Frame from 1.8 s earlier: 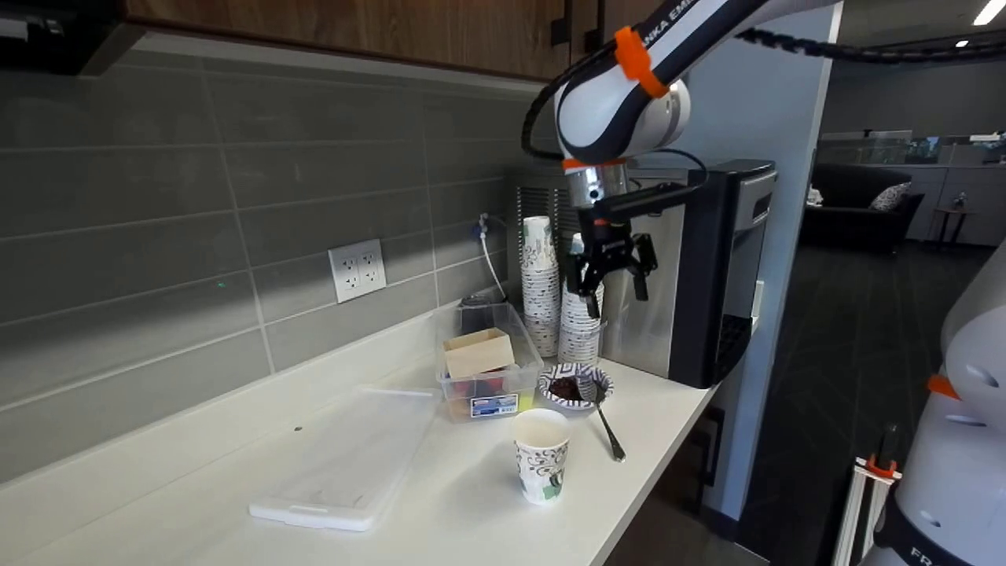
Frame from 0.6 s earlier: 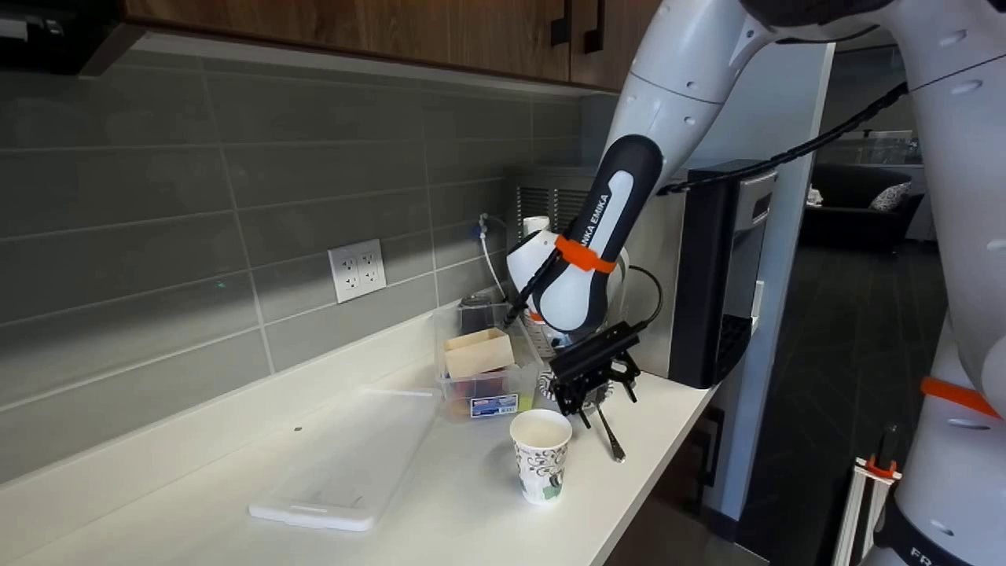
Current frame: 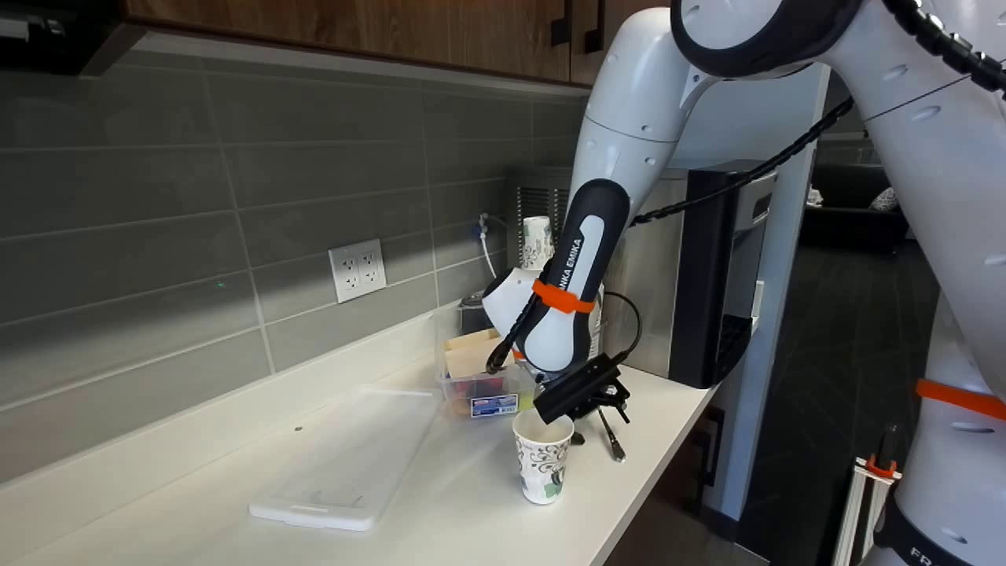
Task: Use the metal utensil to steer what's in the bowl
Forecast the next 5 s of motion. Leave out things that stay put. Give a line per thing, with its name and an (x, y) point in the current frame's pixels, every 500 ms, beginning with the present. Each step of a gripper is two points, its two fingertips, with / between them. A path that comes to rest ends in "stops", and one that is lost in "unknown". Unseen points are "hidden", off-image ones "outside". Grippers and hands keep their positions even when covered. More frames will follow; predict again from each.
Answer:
gripper: (624, 419)/(585, 447) (628, 413)/(591, 442) (632, 408)/(594, 436) (637, 401)/(600, 429) (645, 399)/(607, 426) (646, 402)/(612, 427) (641, 414)/(628, 424) (638, 417)/(630, 423) (643, 409)/(615, 432) (643, 401)/(610, 435) (639, 398)/(611, 434)

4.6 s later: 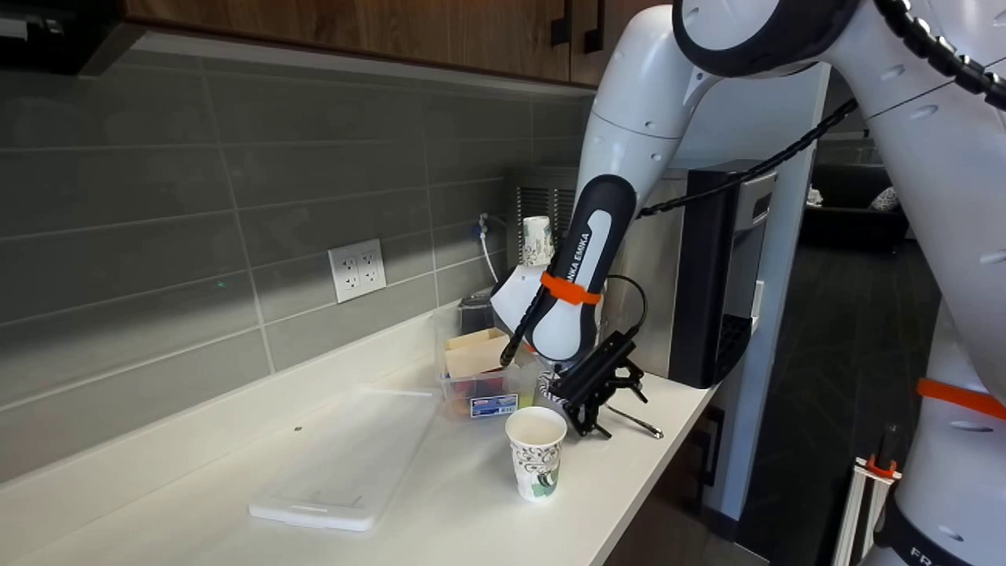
gripper: (642, 401)/(610, 435) (639, 398)/(611, 434) (641, 391)/(616, 428) (650, 385)/(627, 422) (649, 389)/(625, 426) (649, 394)/(625, 429) (637, 411)/(623, 429) (627, 415)/(626, 417) (623, 416)/(622, 418) (625, 407)/(622, 410) (628, 407)/(625, 411)

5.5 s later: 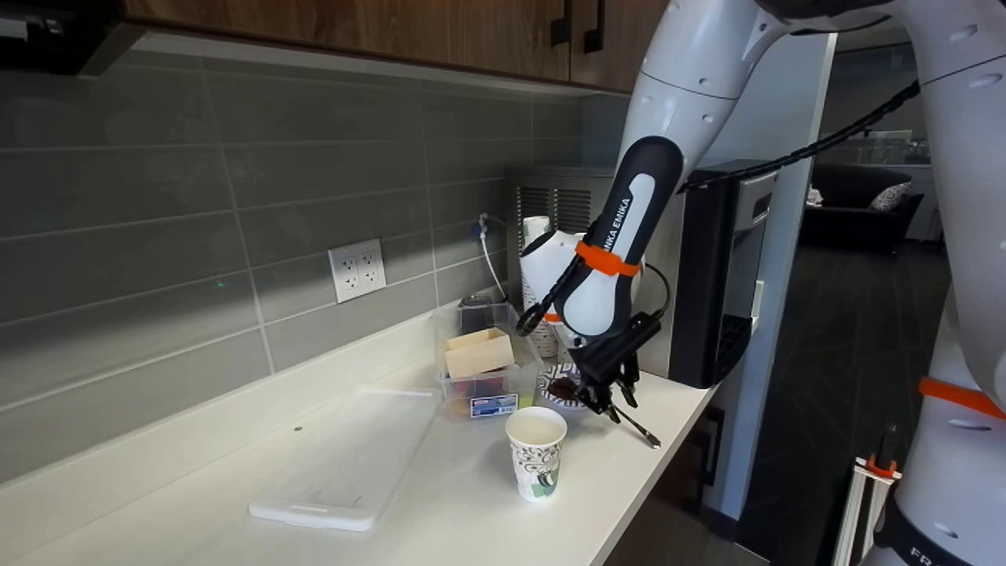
metal spoon: (618, 410) (618, 410) (618, 410) (618, 410) (618, 410) (619, 406) (618, 395) (616, 384) (614, 388) (599, 385) (596, 390)
gripper: (632, 405)/(617, 419) (636, 398)/(605, 427) (637, 406)/(605, 435) (628, 417)/(608, 434) (626, 419)/(623, 421) (624, 418)/(621, 419) (632, 401)/(630, 403) (638, 389)/(636, 391) (634, 397)/(632, 399) (619, 391)/(617, 392) (609, 386)/(605, 390)

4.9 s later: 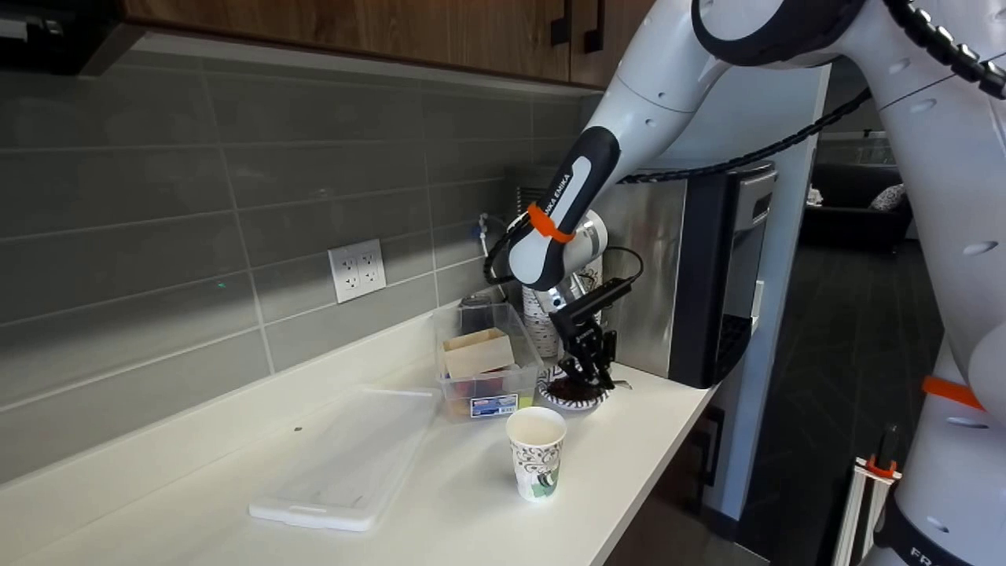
metal spoon: (591, 385) (608, 402) (610, 402) (610, 402) (610, 402) (610, 402) (610, 402) (610, 402) (610, 402) (611, 395) (612, 389)
gripper: (611, 387)/(609, 389) (604, 388)/(602, 389) (603, 388)/(600, 390) (605, 375)/(583, 390) (622, 382)/(586, 406) (642, 397)/(604, 421) (647, 394)/(613, 418) (636, 395)/(604, 418) (636, 410)/(616, 424) (632, 418)/(629, 420) (630, 413)/(629, 414)

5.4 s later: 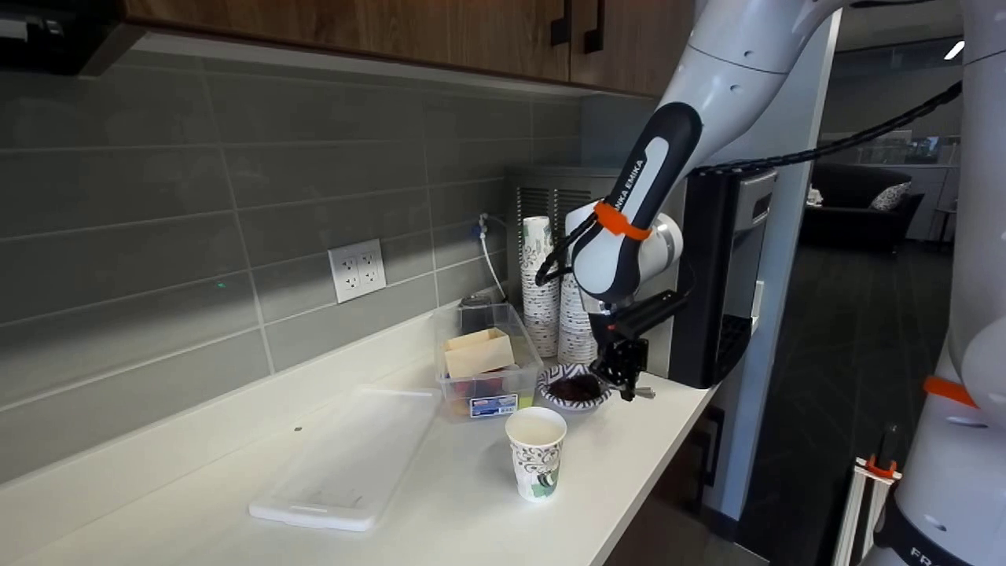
metal spoon: (613, 384) (600, 376) (587, 369) (585, 368) (592, 368) (600, 359) (600, 351) (591, 355) (591, 360) (612, 360) (615, 356)
patterned bowl with dark contents: (575, 390) (573, 390) (571, 390) (570, 391) (571, 390) (578, 385) (583, 385) (583, 385) (584, 386) (594, 386) (611, 381)
gripper: (630, 397)/(628, 398) (629, 378)/(627, 379) (609, 368)/(607, 368) (604, 368)/(602, 368) (616, 363)/(613, 363) (619, 359)/(616, 359) (617, 352)/(614, 352) (601, 355)/(599, 356) (603, 361)/(600, 362) (633, 360)/(630, 361) (631, 352)/(628, 352)

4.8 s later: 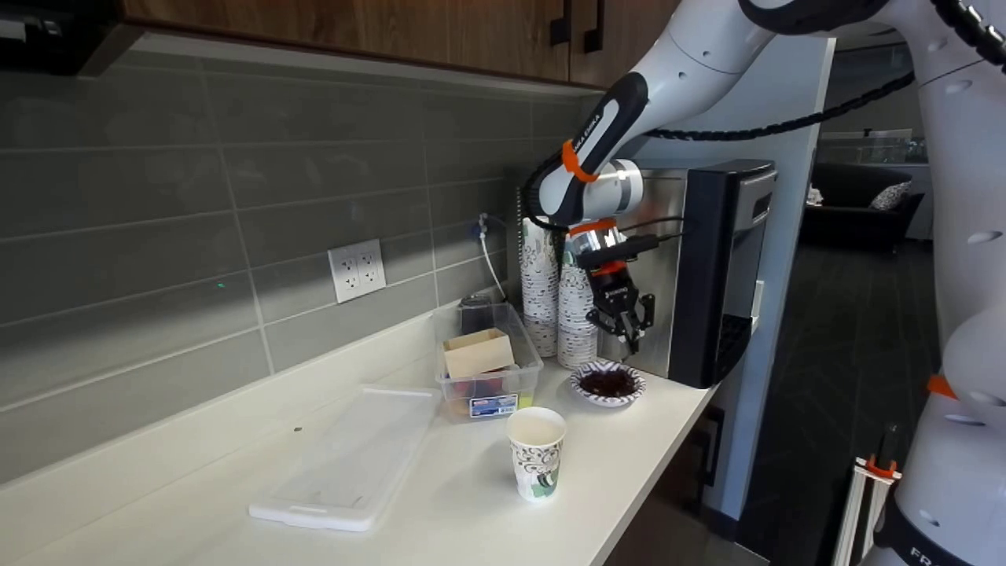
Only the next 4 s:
metal spoon: (624, 355) (602, 357) (605, 361) (610, 366) (616, 367) (609, 359) (596, 364) (601, 385) (607, 406)
gripper: (639, 353)/(636, 354) (611, 357)/(608, 358) (597, 373)/(594, 374) (611, 379)/(608, 380) (631, 365)/(628, 365) (623, 356)/(620, 357) (600, 361)/(597, 362) (615, 375)/(600, 379) (630, 374)/(589, 383)

